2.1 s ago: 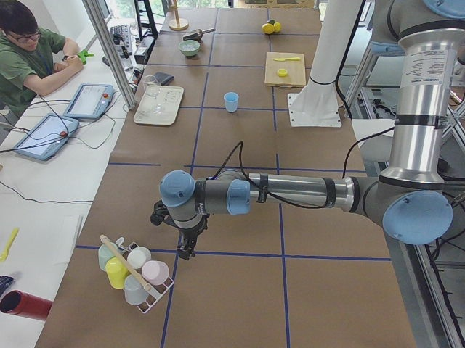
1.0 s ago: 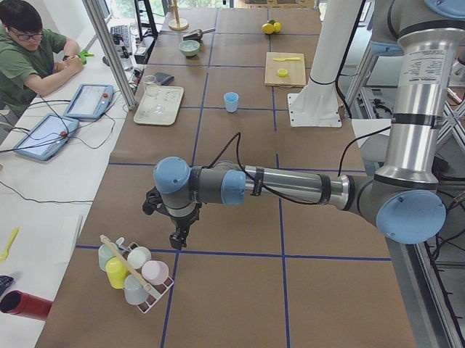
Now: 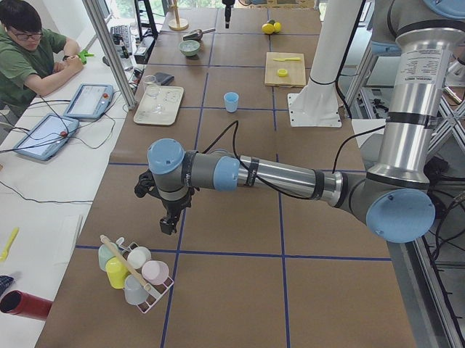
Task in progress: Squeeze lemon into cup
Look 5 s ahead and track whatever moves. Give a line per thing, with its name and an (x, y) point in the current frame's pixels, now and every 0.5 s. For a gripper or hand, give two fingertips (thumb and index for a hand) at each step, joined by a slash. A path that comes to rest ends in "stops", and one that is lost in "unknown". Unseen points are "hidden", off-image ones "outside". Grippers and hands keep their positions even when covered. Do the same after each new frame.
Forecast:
yellow lemon slice: (282, 72) (282, 72) (282, 72) (282, 72) (282, 72) (282, 72) (282, 72) (282, 71) (280, 68) (279, 65) (272, 66)
hand on the left: (57, 65)/(54, 70) (57, 65)/(54, 70) (57, 65)/(54, 70) (57, 65)/(54, 70) (54, 56)/(52, 63) (50, 53)/(46, 58) (48, 53)/(44, 58) (51, 55)/(47, 61) (54, 58)/(51, 63) (58, 61)/(56, 65) (61, 62)/(58, 66)
robot's left gripper: (174, 231)/(187, 208) (173, 225)/(185, 202) (173, 225)/(185, 201) (173, 225)/(185, 201) (173, 225)/(185, 201) (173, 224)/(184, 200) (173, 223)/(184, 200) stops
robot's right gripper: (226, 31)/(227, 26) (246, 44)/(247, 38) (266, 59)/(266, 52) (276, 72)/(276, 64) (277, 77)/(276, 69) (279, 78)/(278, 70) (281, 79)/(280, 71) (281, 78)/(280, 72) (280, 75)/(279, 71) (280, 72)/(279, 68) (274, 69)/(274, 65)

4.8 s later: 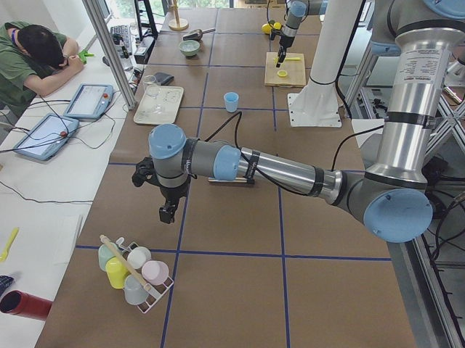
yellow lemon slice: (278, 63) (261, 71) (244, 79) (234, 88) (232, 93) (231, 96) (231, 99) hidden hidden hidden hidden
robot's left gripper: (171, 221)/(183, 197) (171, 220)/(183, 197) (172, 221)/(184, 198) (173, 222)/(185, 199) (173, 223)/(185, 200) (173, 223)/(185, 200) (173, 223)/(184, 199) (172, 222)/(184, 198) (173, 209)/(184, 187) (189, 188)/(197, 169) (208, 181)/(213, 163)
robot's right gripper: (277, 69)/(277, 66) (266, 72)/(267, 69) (242, 85)/(243, 81) (231, 94)/(233, 89) (227, 101)/(229, 96) (226, 101)/(228, 96) (227, 101)/(230, 95) (225, 99)/(229, 89) (220, 80)/(223, 71) (217, 53)/(217, 44) (215, 33)/(214, 26)

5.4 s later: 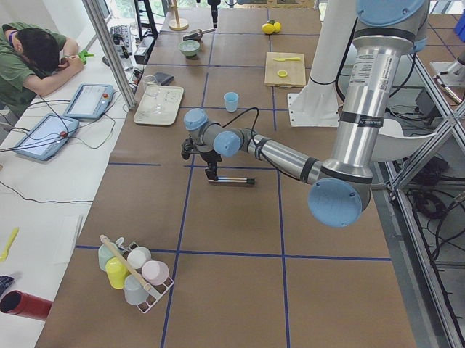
steel muddler with black tip: (232, 180) (232, 180) (232, 180) (232, 180) (232, 180) (232, 181) (230, 180) (223, 174) (209, 143) (194, 107) (183, 76)
robot's left gripper: (216, 180)/(220, 163) (217, 182)/(220, 166) (220, 185)/(223, 169) (221, 187)/(224, 172) (221, 188)/(224, 174) (221, 188)/(224, 176) (222, 185)/(223, 180) (209, 174)/(210, 169) (174, 135)/(177, 131) (166, 92)/(169, 88) (175, 72)/(178, 68)
robot's right gripper: (215, 31)/(214, 23) (216, 30)/(215, 22) (215, 28)/(215, 21) (215, 28)/(215, 21) (215, 28)/(215, 21) (215, 28)/(215, 21) (215, 27)/(215, 20) (215, 27)/(215, 20) (216, 27)/(216, 20) (218, 27)/(217, 20) (220, 21)/(220, 15)

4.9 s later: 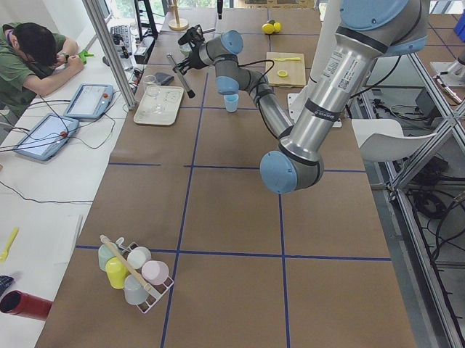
steel muddler with black tip: (181, 76) (199, 72) (217, 69) (220, 73) (224, 78) (227, 82) (230, 84) (230, 82) (230, 79) (223, 80) (213, 86)
robot's left gripper: (173, 73)/(176, 70) (188, 62)/(190, 57) (213, 66)/(215, 62) (219, 72)/(222, 69) (220, 75)/(222, 72) (224, 77)/(227, 74) (226, 82)/(229, 79) (226, 83)/(229, 80) (227, 71)/(230, 68) (219, 62)/(222, 59) (207, 79)/(211, 76)
robot's right gripper: (219, 22)/(220, 16) (223, 11)/(223, 6) (227, 7)/(227, 2) stops

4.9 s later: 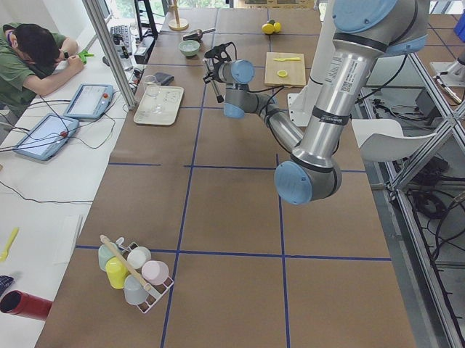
steel muddler with black tip: (214, 82) (212, 118) (210, 152) (215, 165) (220, 178) (222, 183) (224, 187) (226, 191) stops
hand on the left: (57, 56)/(55, 61) (57, 56)/(54, 62) (57, 57)/(53, 63) (58, 60)/(55, 67) (60, 63)/(57, 70) stops
robot's left gripper: (207, 75)/(212, 72) (199, 119)/(203, 115) (200, 151)/(202, 145) (209, 170)/(210, 165) (210, 181)/(211, 176) (212, 188)/(213, 183) (217, 190)/(218, 185) (217, 194)/(218, 182) (205, 181)/(208, 165) (174, 190)/(182, 171) (178, 251)/(191, 228)

